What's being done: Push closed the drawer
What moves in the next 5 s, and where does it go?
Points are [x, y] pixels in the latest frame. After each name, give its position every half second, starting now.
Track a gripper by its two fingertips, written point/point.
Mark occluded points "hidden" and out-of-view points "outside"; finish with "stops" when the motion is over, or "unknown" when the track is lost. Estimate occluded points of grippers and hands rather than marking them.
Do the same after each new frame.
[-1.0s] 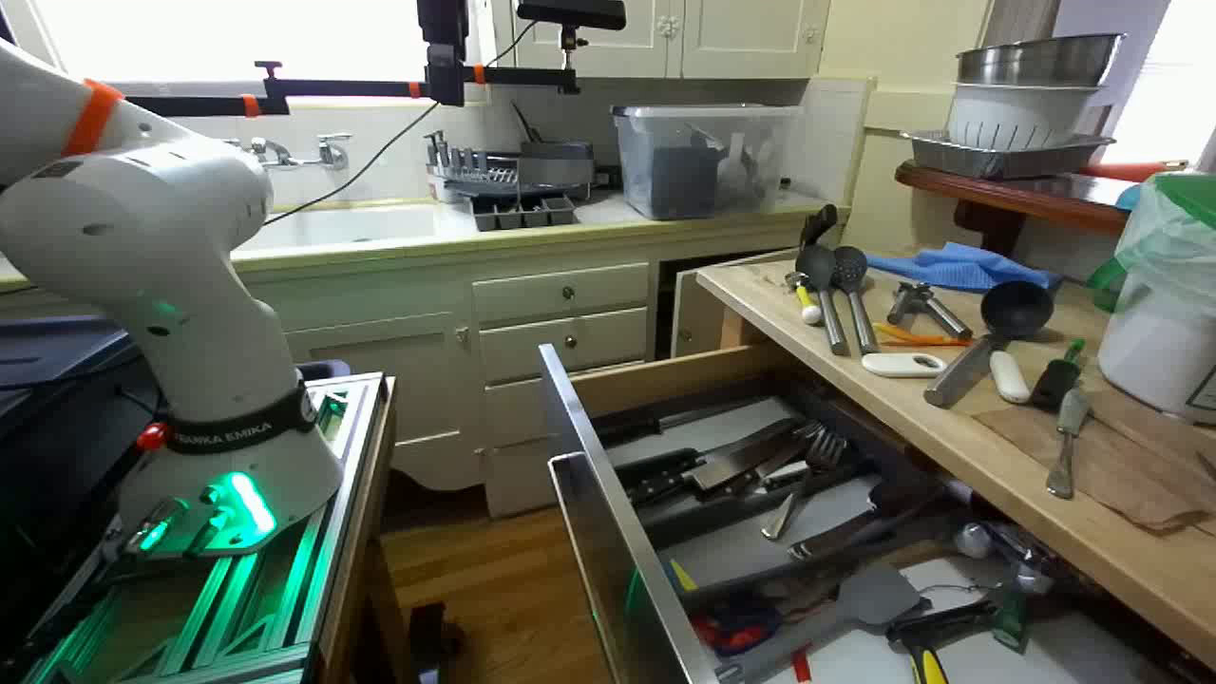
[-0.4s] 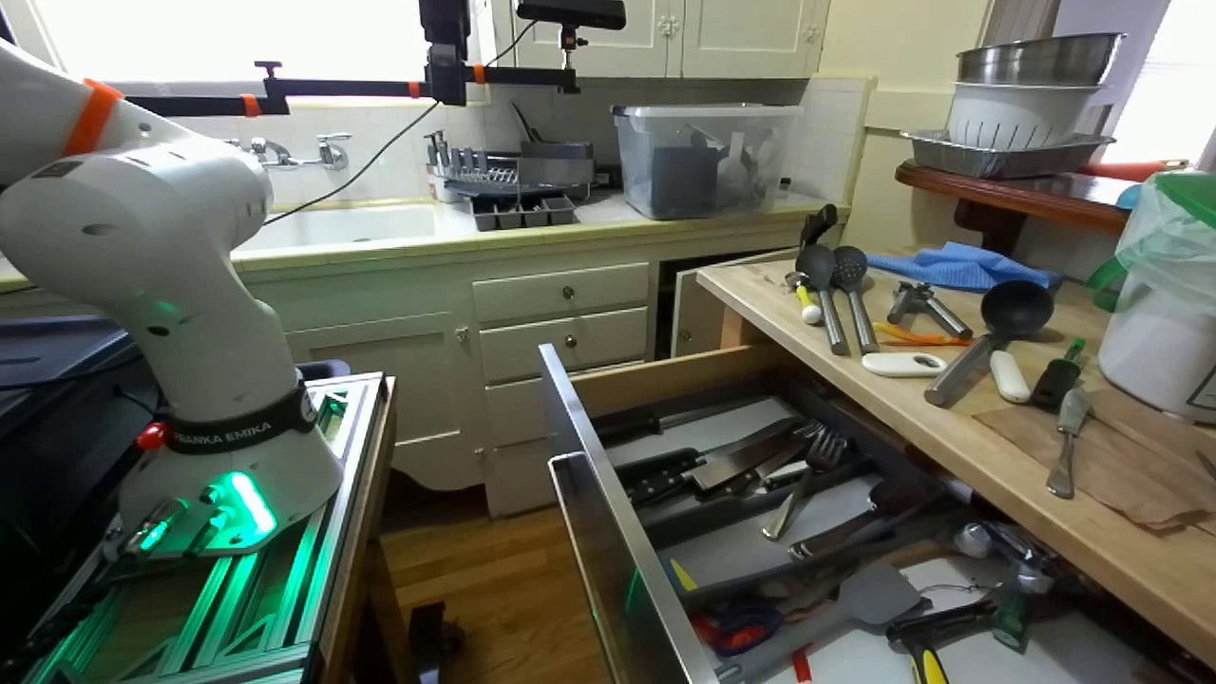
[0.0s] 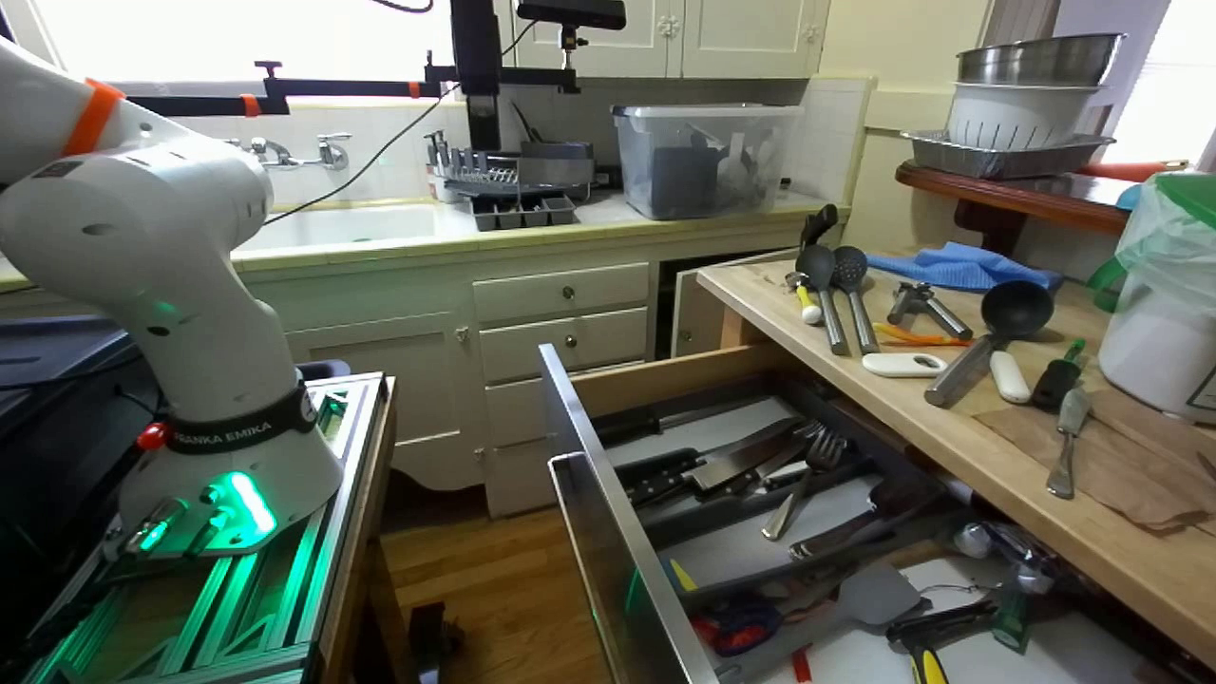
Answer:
steel-front utensil drawer: [798, 532] [798, 532] [798, 532] [798, 532] [798, 532] [798, 532] [798, 532] [807, 531] [817, 530] [845, 530] [895, 532]
black robot gripper: [488, 150]/[481, 129] [503, 272]/[496, 234] [528, 386]/[519, 348] [545, 439]/[534, 405] [557, 456]/[547, 426] [579, 498]/[579, 472] [595, 536]/[599, 513] [617, 533]/[619, 511] [638, 530]/[640, 509] [689, 523]/[690, 503] [792, 526]/[785, 503]

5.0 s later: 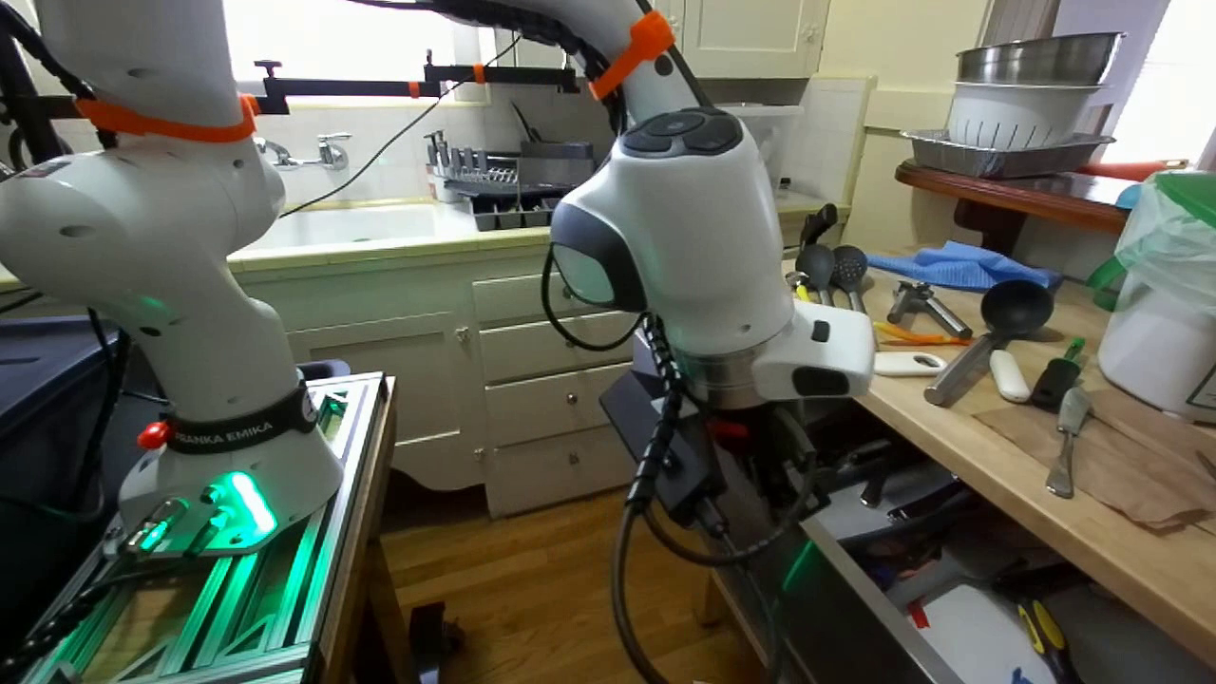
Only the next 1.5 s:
steel-front utensil drawer: [895, 532] [932, 533] [947, 534] [952, 534]
black robot gripper: [792, 526]/[785, 503] [839, 539]/[823, 513] [811, 491]/[793, 460] [745, 413]/[728, 376]

